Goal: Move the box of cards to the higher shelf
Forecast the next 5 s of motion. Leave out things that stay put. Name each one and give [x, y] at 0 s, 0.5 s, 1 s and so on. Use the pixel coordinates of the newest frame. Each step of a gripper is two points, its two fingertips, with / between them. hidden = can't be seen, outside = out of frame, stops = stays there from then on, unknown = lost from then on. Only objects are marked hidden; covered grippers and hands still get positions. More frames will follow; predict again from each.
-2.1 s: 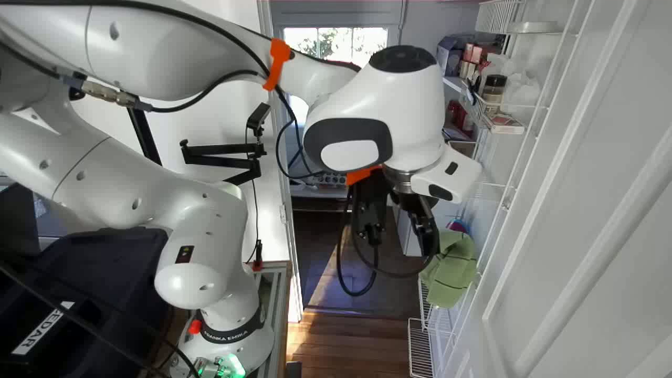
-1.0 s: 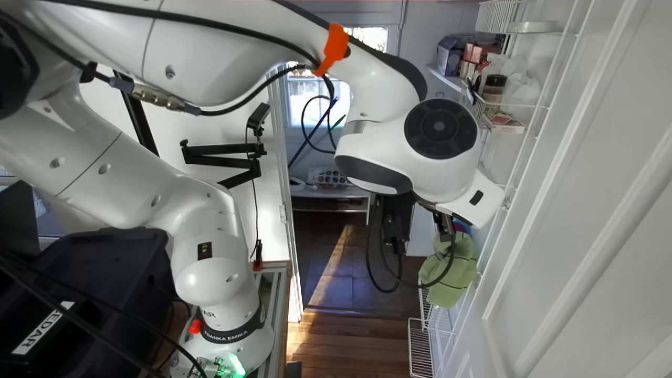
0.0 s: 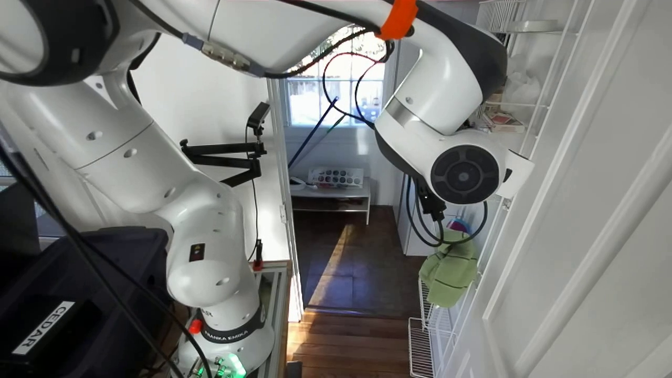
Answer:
gripper: [475, 167]/[463, 130] [490, 163]/[484, 125] [494, 162]/[493, 124] [506, 152]/[511, 115] [510, 142]/[514, 125] [516, 136]/[519, 127] [521, 141]/[523, 132] [517, 147]/[519, 137] [499, 135]/[501, 125] [485, 114]/[486, 104] [491, 96]/[492, 85]

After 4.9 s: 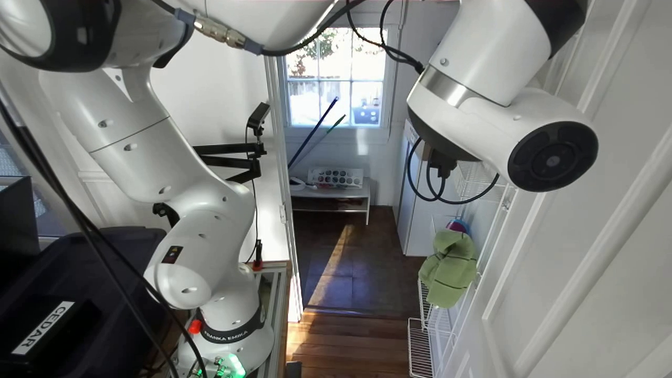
gripper: [487, 103]/[488, 93] [499, 77]/[500, 66] [499, 77]/[500, 66] [514, 55]/[515, 43] [545, 28]/[546, 15] [567, 27]/[570, 12] [562, 25]/[566, 11] [556, 25]/[559, 12] [554, 24]/[557, 11] [550, 24]/[553, 11] [547, 23]/[550, 11]

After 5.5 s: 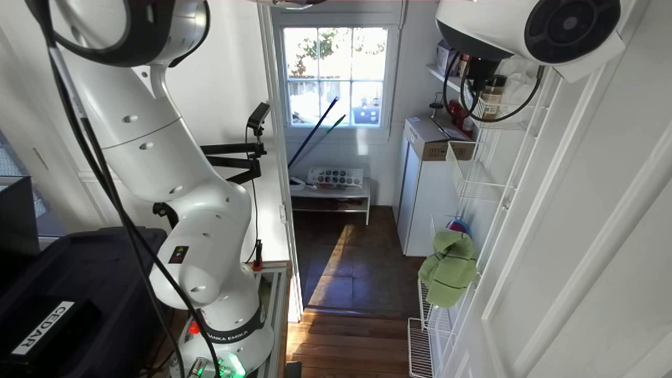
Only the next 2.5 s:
gripper: [546, 26]/[551, 7] [545, 28]/[552, 3] [549, 28]/[557, 1] [555, 33]/outside [547, 75]/[545, 21] [523, 77]/[498, 33]

